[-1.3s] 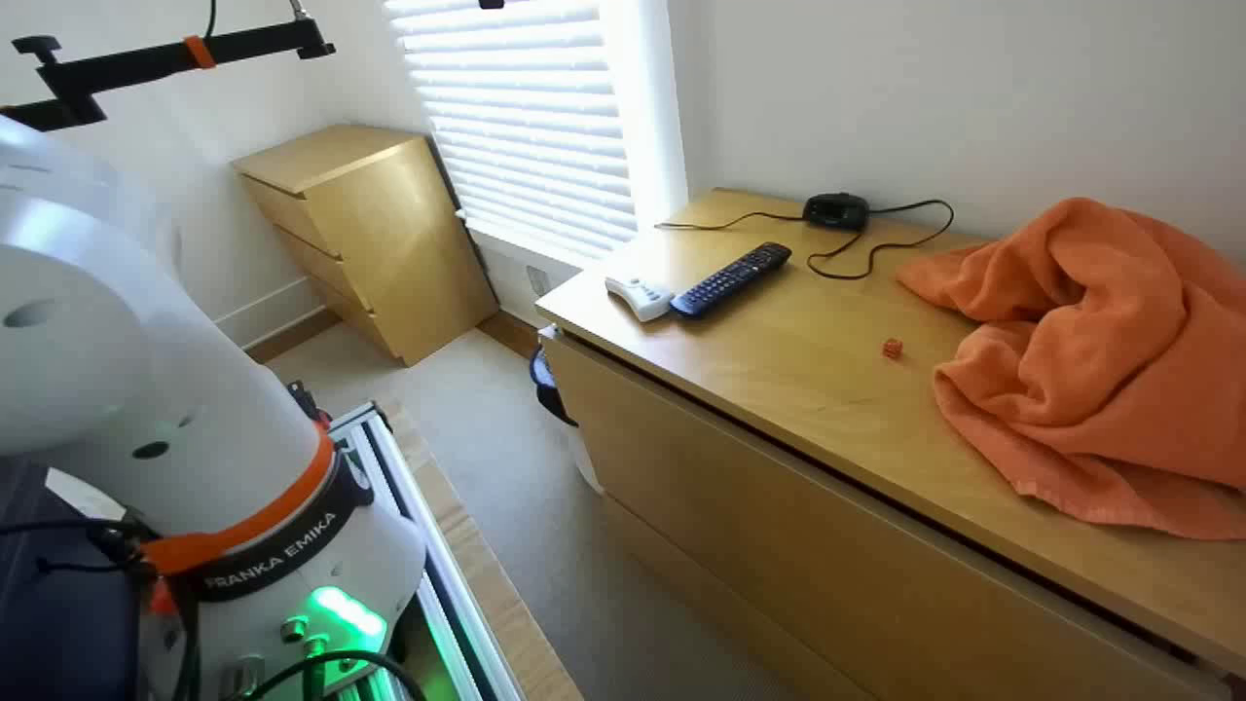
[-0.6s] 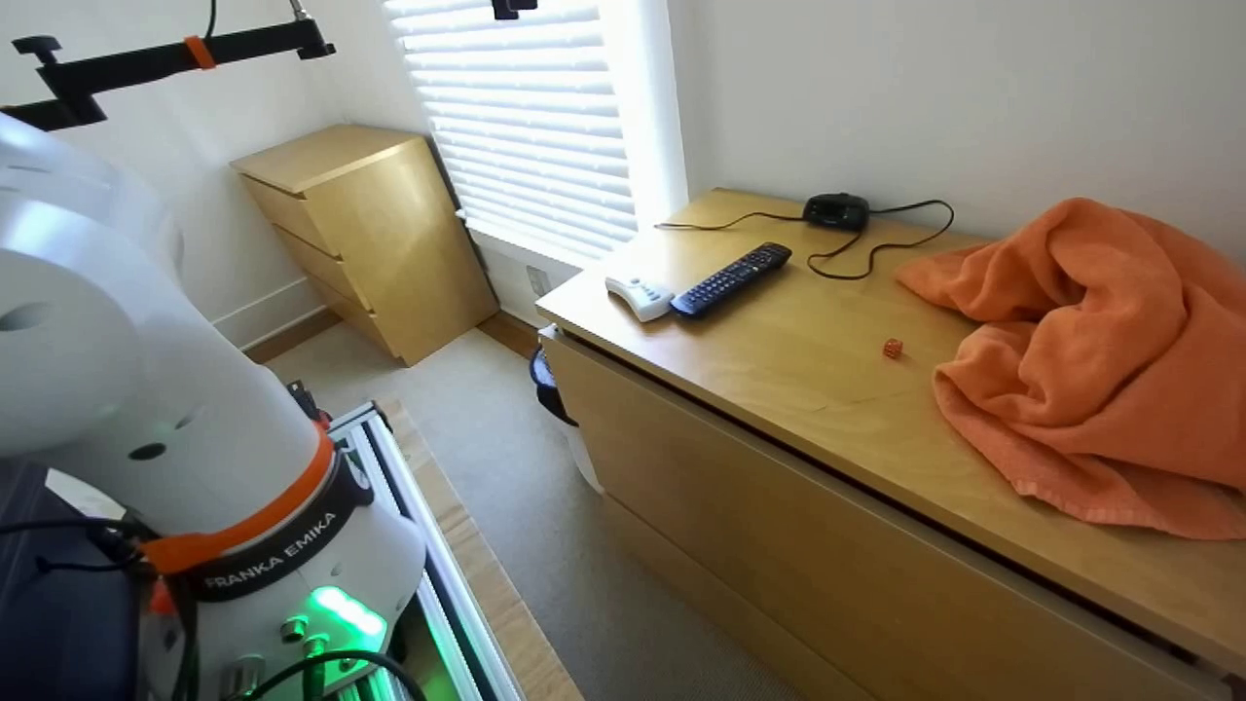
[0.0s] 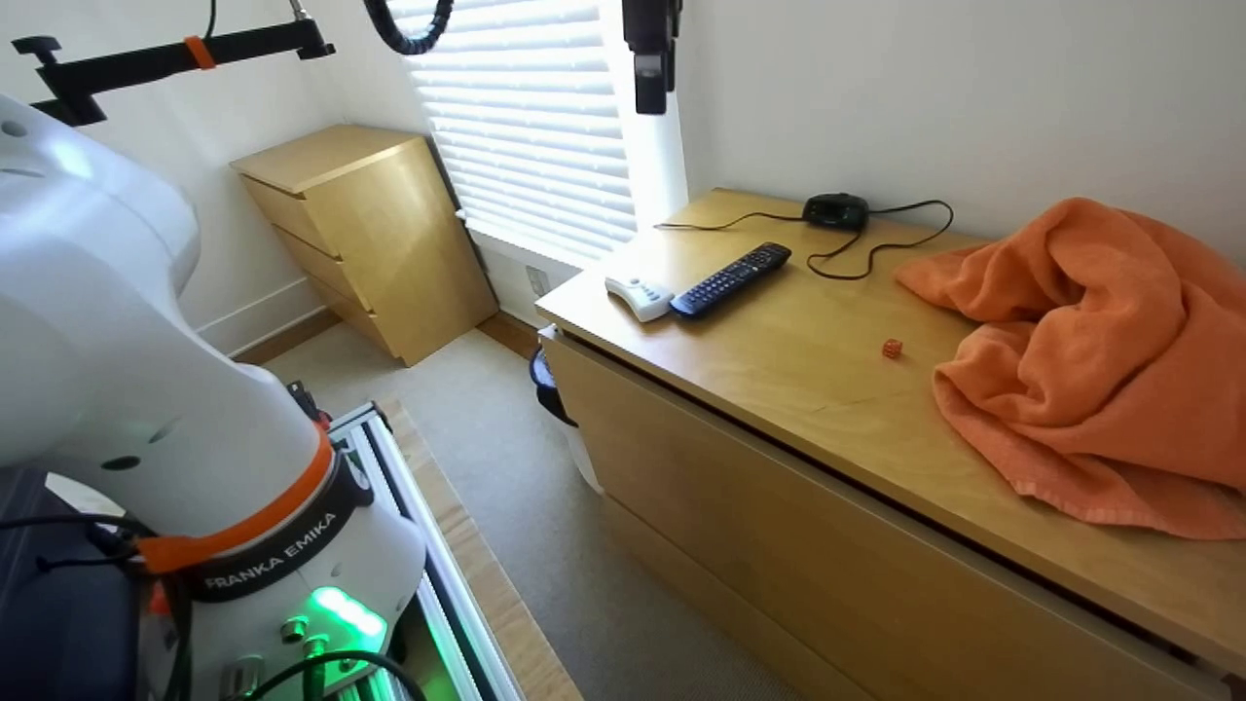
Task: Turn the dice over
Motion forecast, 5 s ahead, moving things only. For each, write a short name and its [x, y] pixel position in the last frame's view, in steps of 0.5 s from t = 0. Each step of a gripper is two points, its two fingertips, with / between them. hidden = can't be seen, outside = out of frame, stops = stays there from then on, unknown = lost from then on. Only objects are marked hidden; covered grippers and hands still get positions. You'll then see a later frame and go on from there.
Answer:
gripper: [658, 116]/[666, 96] [731, 220]/[761, 168] [735, 220]/[764, 169] [826, 289]/[876, 238] [862, 345]/[913, 300] [877, 351]/[925, 307] [876, 366]/[918, 322] [882, 374]/[917, 329] [888, 372]/[916, 331] [889, 368]/[912, 336] [891, 366]/[909, 340]

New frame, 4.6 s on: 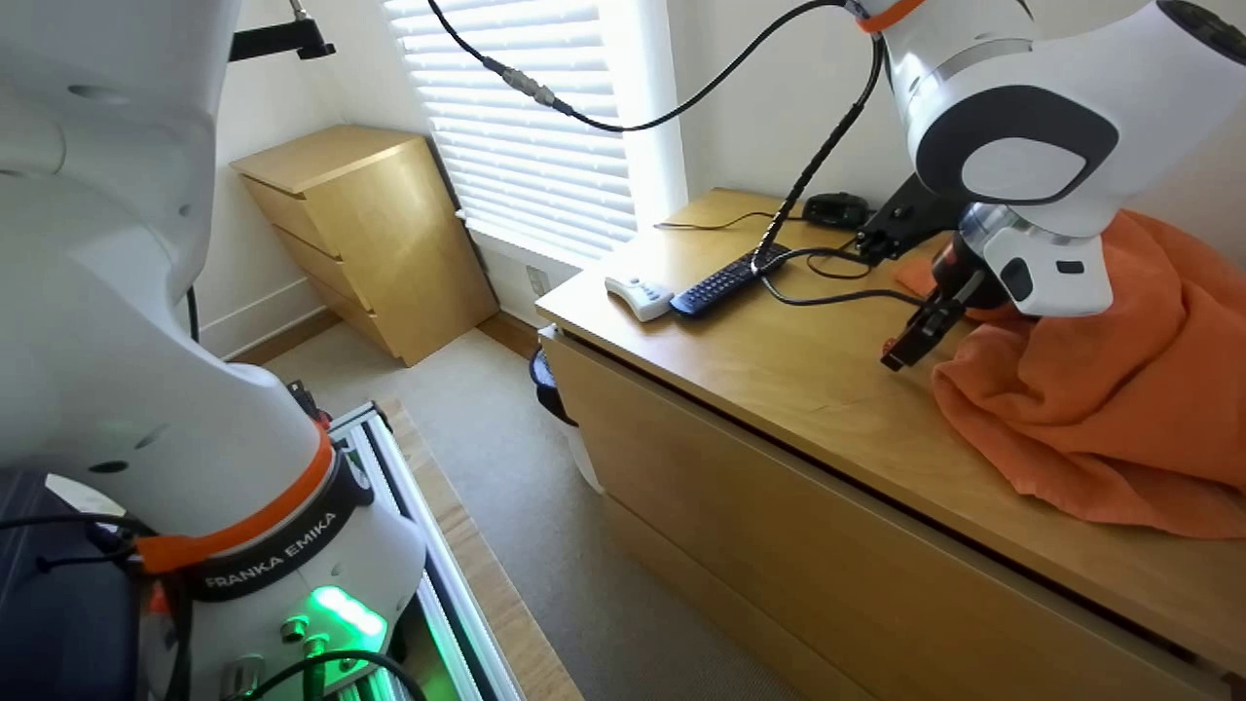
gripper: [890, 367]/[911, 337] [892, 366]/[908, 341] [893, 362]/[905, 345] [894, 357]/[900, 348] [896, 343]/[901, 335] [898, 336]/[902, 329] [899, 335]/[904, 328] [904, 336]/[908, 328] [904, 336]/[908, 329] [896, 349]/[909, 326] [897, 341]/[916, 305]

